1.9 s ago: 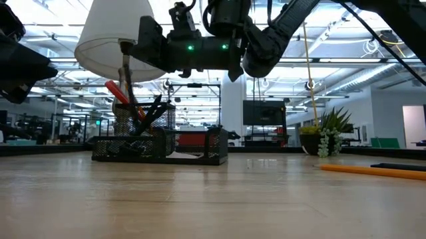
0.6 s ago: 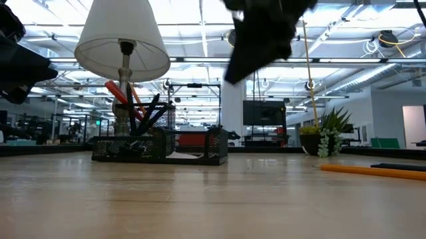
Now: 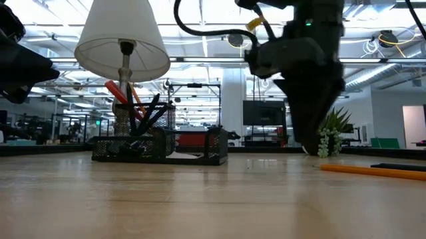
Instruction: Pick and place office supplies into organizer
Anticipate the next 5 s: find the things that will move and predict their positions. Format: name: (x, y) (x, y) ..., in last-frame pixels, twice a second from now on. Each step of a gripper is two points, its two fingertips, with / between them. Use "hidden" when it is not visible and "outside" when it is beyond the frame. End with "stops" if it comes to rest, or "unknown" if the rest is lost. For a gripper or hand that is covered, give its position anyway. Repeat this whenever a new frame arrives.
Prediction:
orange pencil: (379, 171) (379, 171) (379, 171) (325, 141) (271, 111) (222, 85) (193, 78) (164, 70) (159, 83) (159, 101) (157, 102)
robot's right gripper: (302, 144)/(307, 143) (337, 174)/(341, 171) (338, 186)/(341, 184) (328, 183)/(329, 182) (255, 121)/(256, 122) (177, 40)/(178, 42) outside (160, 27)/(160, 27) (155, 54)/(156, 54) (152, 73)/(154, 74) (163, 75)/(169, 77)

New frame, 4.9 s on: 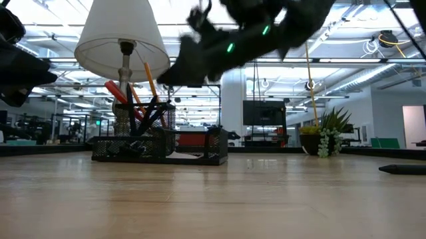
orange pencil: (157, 102) (156, 102) (156, 102) (156, 102) (156, 102) (156, 102) (156, 102) (156, 102) (147, 104) (145, 104) (143, 104)
black pen: (418, 170) (418, 170) (418, 170) (418, 170) (417, 170) (365, 163) (216, 60) (176, 42) (150, 72) (156, 103) (146, 124)
robot's left gripper: (54, 76)/(47, 66) (55, 78)/(48, 69) (54, 83)/(46, 75) (53, 92)/(47, 83) (55, 91)/(48, 83) (57, 90)/(51, 81) (57, 90)/(51, 81) (58, 89)/(53, 81) (55, 91)/(49, 83) (56, 90)/(50, 82) (57, 89)/(51, 81)
robot's right gripper: (156, 82)/(162, 83) (270, 78)/(269, 85) (385, 119)/(377, 121) (422, 178)/(408, 174) (408, 189)/(401, 186) (324, 165)/(324, 165) (193, 35)/(193, 38) (171, 18)/(172, 19) (140, 36)/(141, 36) (151, 81)/(153, 82) (146, 71)/(151, 75)

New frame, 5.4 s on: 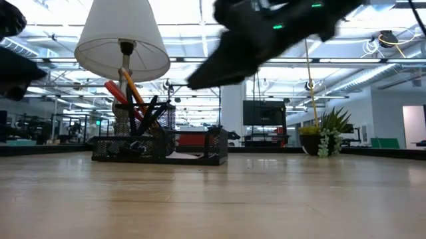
robot's left gripper: (49, 78)/(39, 70) (45, 23)/(30, 9) (77, 34)/(64, 23) (117, 72)/(113, 66) (111, 59)/(106, 53) (99, 62)/(94, 56) (101, 61)/(97, 55) (102, 64)/(98, 59) (100, 73)/(96, 67) stops
robot's right gripper: (184, 85)/(187, 88) (283, 63)/(275, 75) (334, 56)/(317, 68) (345, 51)/(331, 60) (363, 31)/(346, 41) (374, 37)/(358, 47) (376, 38)/(360, 46) (368, 57)/(355, 62) (367, 49)/(353, 55) (366, 14)/(352, 24) (366, 13)/(353, 23)

